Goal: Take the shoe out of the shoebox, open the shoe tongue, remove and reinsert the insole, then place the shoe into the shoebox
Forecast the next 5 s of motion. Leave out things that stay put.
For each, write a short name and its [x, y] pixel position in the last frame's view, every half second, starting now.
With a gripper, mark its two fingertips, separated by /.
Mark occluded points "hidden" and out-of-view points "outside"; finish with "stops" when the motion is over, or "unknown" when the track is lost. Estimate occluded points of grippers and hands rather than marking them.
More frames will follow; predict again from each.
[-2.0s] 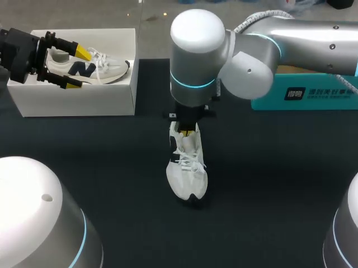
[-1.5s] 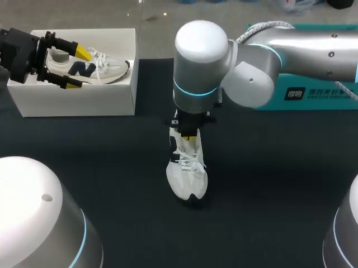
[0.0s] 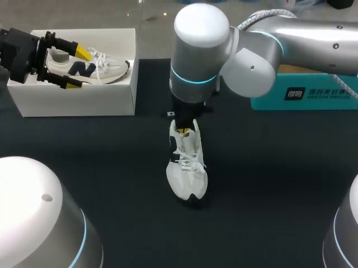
white sneaker: [187, 155] [187, 155] [187, 155] [187, 155] [187, 155] [187, 155] [187, 155] [187, 155] [196, 149] [213, 132] [216, 100]
robot's right gripper: [182, 131]/[182, 131] [184, 142]/[184, 142] [183, 140]/[183, 140] [180, 127]/[180, 127] [183, 121]/[183, 121] [191, 107]/[191, 106] [189, 116]/[187, 97] [186, 121]/[181, 100] [186, 121]/[184, 109] [191, 103]/[190, 101] [197, 59]/[197, 56]

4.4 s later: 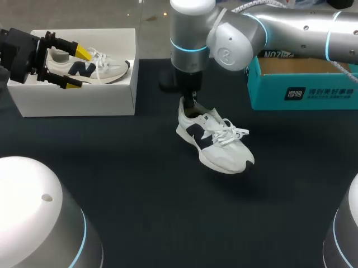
white sneaker: [214, 138] [215, 106] [220, 80] [219, 75] [229, 70] [259, 55] [285, 45] [314, 44] [339, 52] [342, 51] [339, 49]
robot's right gripper: [188, 109]/[187, 107] [195, 67]/[194, 65] [200, 36]/[200, 33] [200, 34]/[200, 31] [214, 28]/[213, 25] [245, 15]/[245, 12] [274, 9]/[274, 7] [304, 10]/[304, 8] [332, 19]/[333, 16] [357, 25]/outside outside

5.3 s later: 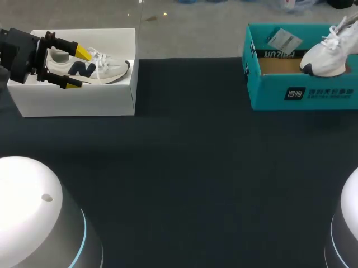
white sneaker: [338, 47] [331, 39] [324, 32] [326, 33] [324, 37] [321, 49] [318, 60] [315, 71] [315, 75] stops
robot's right gripper: outside outside outside outside outside outside outside [356, 74]/outside [355, 84]/[357, 84] [352, 83]/outside [349, 65]/outside

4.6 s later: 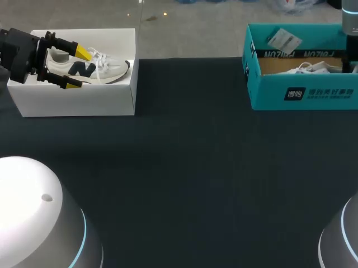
robot's left gripper: [90, 60]/[83, 84] [90, 60]/[83, 84] [90, 60]/[83, 84] [87, 64]/[76, 84] [61, 56]/[41, 66] [48, 50]/[23, 54] [50, 48]/[24, 50] [51, 48]/[25, 50] [46, 51]/[20, 52] [46, 53]/[21, 52] [52, 50]/[33, 48]
robot's right gripper: [350, 81]/outside [348, 62]/outside [345, 52]/outside [342, 59]/outside stops

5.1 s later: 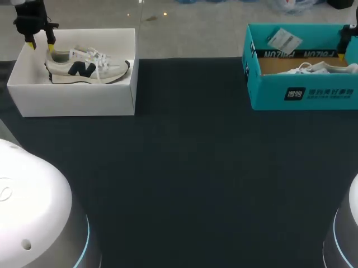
white sneaker: [86, 67] [86, 67] [86, 67] [86, 67] [86, 67] [86, 67] [84, 65] [81, 55] [78, 43] [70, 16] [67, 6]
robot's left gripper: [50, 50]/[36, 49] [50, 54]/[45, 53] [55, 54]/[41, 53] [58, 60]/[40, 59] [57, 63]/[43, 63] [55, 66]/[45, 66] [52, 68]/[48, 67] [48, 61]/[44, 61] [42, 44]/[38, 44] [29, 16]/[24, 15] [23, 1]/[18, 0]

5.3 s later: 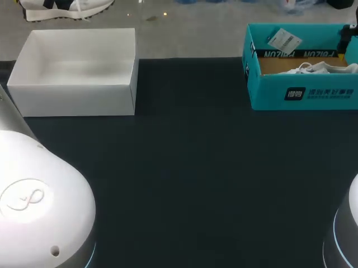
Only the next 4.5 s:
white sneaker: [65, 3] [65, 3] [78, 6] [93, 14] [109, 38] [126, 58] [148, 75] [160, 85] [169, 92] [183, 102]
robot's left gripper: [23, 1]/[18, 0] [23, 1]/[18, 0] outside [46, 13]/[41, 12] [61, 34]/[56, 33] [78, 53]/[72, 51] [97, 70]/[92, 68] [115, 82]/[109, 81] [116, 83]/[110, 82] [130, 94]/[125, 93]

